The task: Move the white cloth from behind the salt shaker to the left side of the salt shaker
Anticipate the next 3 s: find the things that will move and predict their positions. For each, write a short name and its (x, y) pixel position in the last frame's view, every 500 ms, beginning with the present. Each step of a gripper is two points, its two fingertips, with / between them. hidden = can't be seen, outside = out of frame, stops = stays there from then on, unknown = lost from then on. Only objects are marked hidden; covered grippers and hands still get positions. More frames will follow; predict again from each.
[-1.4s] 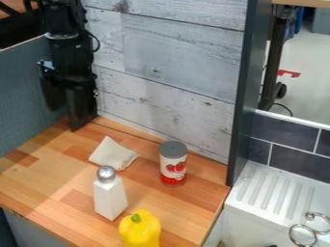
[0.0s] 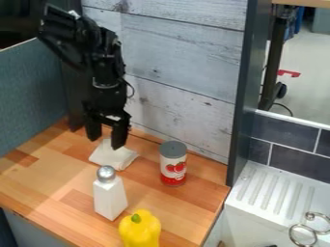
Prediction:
folded white cloth: (113, 155) (112, 156) (109, 163) (87, 177) (66, 186) (68, 182) (68, 182)
black robot gripper: (93, 140)/(116, 149) (93, 148)/(117, 157) (91, 159)/(117, 168) (68, 174)/(95, 183) (46, 178)/(75, 186) (46, 155)/(76, 161) (42, 122)/(74, 127)

